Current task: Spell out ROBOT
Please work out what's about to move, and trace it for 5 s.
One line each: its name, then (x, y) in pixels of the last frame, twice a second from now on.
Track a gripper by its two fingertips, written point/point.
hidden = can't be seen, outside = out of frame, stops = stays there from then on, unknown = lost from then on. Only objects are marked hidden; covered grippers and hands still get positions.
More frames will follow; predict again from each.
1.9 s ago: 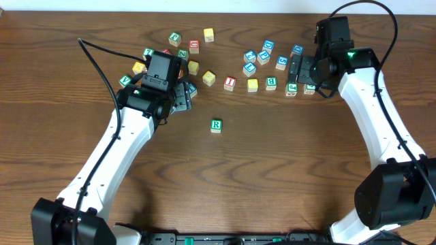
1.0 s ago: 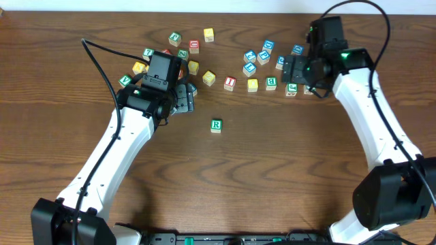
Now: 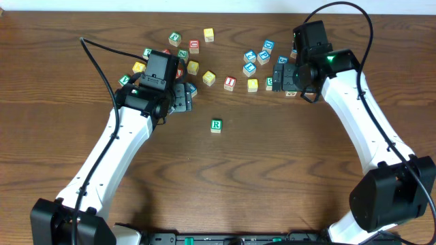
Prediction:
robot's left gripper: (156, 96)/(184, 95) (159, 91)/(186, 90) (161, 77)/(188, 77) (167, 61)/(193, 63) (174, 53)/(197, 55) (179, 51)/(201, 54) (180, 56)/(202, 59) (182, 60)/(203, 64) (184, 67)/(203, 70) (186, 60)/(204, 66) (187, 59)/(205, 65)

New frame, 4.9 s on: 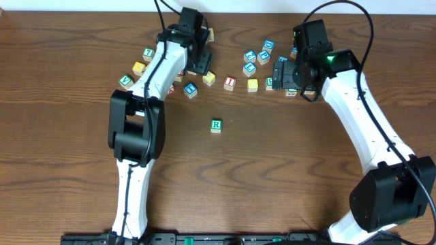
yellow O block: (193, 67) hidden hidden hidden hidden (206, 109) (217, 116) (229, 123) hidden hidden hidden
robot's left gripper: (187, 60)/(205, 66) (188, 64)/(204, 70) (189, 66)/(198, 68) (186, 59)/(195, 60) (184, 73)/(194, 74) (201, 122)/(209, 124) (218, 126)/(226, 127) (227, 122)/(235, 123) (227, 120)/(234, 121) (222, 123)/(234, 125) (222, 123)/(235, 125)
robot's right gripper: (277, 78)/(311, 79) (277, 78)/(311, 79) (277, 78)/(311, 79) (277, 78)/(311, 79) (277, 78)/(311, 79) (277, 78)/(311, 79) (277, 78)/(312, 79) (277, 75)/(311, 77) (306, 68)/(338, 78) (310, 69)/(341, 80) (309, 70)/(340, 81)

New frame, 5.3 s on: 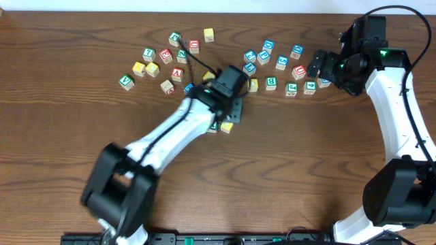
green B block: (271, 84) (271, 84) (271, 84) (271, 84) (272, 87) (273, 101) (257, 112) stops
robot's left gripper: (221, 109)/(235, 111) (173, 89)/(188, 88) (151, 91)/(167, 88) stops
robot's right gripper: (309, 68)/(339, 79) (279, 58)/(306, 63) (269, 63)/(291, 66) (265, 77)/(278, 78) (269, 83)/(276, 83) (273, 103)/(279, 103) (251, 114)/(260, 108) (250, 107)/(258, 105) (247, 108)/(260, 109) (247, 111)/(259, 113) (247, 113)/(263, 115)

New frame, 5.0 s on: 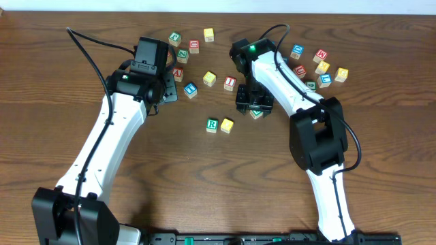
robot's right gripper: (247, 113)/(263, 116) (246, 107)/(261, 110) (253, 109)/(258, 109) (254, 113)/(258, 110) (242, 115)/(257, 101) (245, 105)/(265, 105) (239, 109)/(257, 114) (243, 110)/(254, 112) (242, 111)/(254, 107) (238, 109)/(257, 102) (244, 102)/(260, 104)

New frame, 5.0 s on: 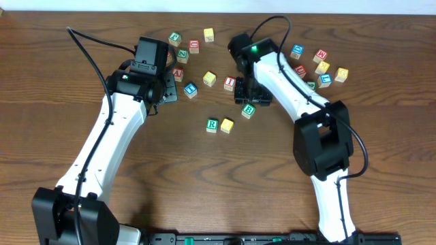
green B block: (248, 111) (252, 114) (247, 121) (242, 125) (238, 124) stops
robot's right gripper: (244, 103)/(260, 104) (249, 112)/(258, 114) (246, 117)/(251, 117) (233, 125)/(239, 125) (230, 126)/(242, 125) (229, 121)/(241, 120) (236, 96)/(249, 95) (237, 73)/(252, 71) (245, 73)/(262, 71) (244, 78)/(258, 77) (247, 83)/(256, 83)

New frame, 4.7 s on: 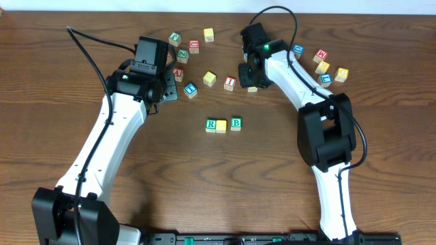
yellow O block: (253, 85) (253, 87) (257, 99) (252, 117) (250, 123) stops
robot's right gripper: (245, 82)/(257, 81) (249, 84)/(255, 84) (253, 96)/(259, 95) (249, 117)/(254, 116) (247, 122)/(252, 122) (245, 121)/(252, 120) (244, 122)/(253, 121) (244, 122)/(253, 121) (242, 117)/(254, 116) (268, 85)/(282, 86) (280, 77)/(295, 79)

